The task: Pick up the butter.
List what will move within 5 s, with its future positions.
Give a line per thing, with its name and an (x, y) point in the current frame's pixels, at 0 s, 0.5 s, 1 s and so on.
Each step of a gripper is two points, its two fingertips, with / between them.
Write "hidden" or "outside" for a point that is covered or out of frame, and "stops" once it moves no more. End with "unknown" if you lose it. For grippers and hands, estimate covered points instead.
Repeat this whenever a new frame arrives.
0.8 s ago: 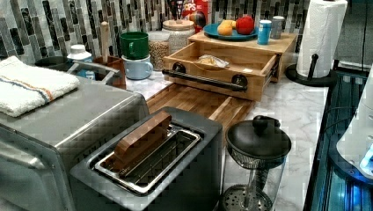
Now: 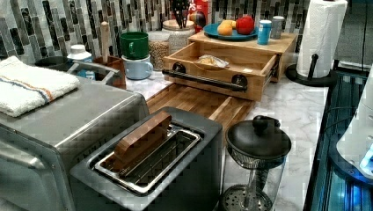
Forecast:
black robot gripper: (181, 28)/(185, 27) (195, 39)/(198, 38) (207, 43)/(211, 42) (218, 36)/(222, 35) (219, 31)/(234, 31) (220, 33)/(246, 34) (224, 48)/(251, 49) (225, 65)/(252, 68) (228, 71)/(254, 74) (234, 72)/(247, 74) (240, 73)/(249, 74)

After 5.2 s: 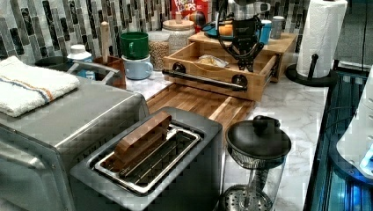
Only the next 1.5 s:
small white butter packet: (247, 72) (247, 68) (242, 50) (224, 31)
black robot gripper: (242, 73)/(251, 74) (241, 68)/(253, 69) (236, 48)/(249, 48) (221, 28)/(233, 28)

